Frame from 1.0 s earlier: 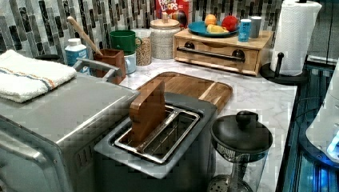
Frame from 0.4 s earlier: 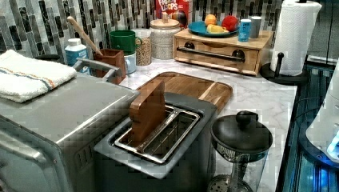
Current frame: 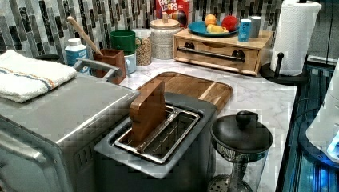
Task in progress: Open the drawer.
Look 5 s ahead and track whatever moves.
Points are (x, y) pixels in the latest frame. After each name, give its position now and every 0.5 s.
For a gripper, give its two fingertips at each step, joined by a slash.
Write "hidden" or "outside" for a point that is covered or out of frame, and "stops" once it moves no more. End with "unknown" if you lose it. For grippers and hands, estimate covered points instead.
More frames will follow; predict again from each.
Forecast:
wooden drawer with black handle: (220, 51) (220, 51) (220, 51) (220, 51) (220, 51) (220, 51) (220, 51) (220, 51) (220, 51) (218, 53) (214, 56)
black robot gripper: outside (168, 12)/(181, 6) (186, 14)/(199, 10) (188, 12)/(201, 8) (192, 20)/(204, 15) (198, 34)/(209, 28) (204, 48)/(214, 41) (202, 56)/(213, 47) (200, 63)/(211, 53) (196, 68)/(208, 58) (191, 71)/(204, 61)

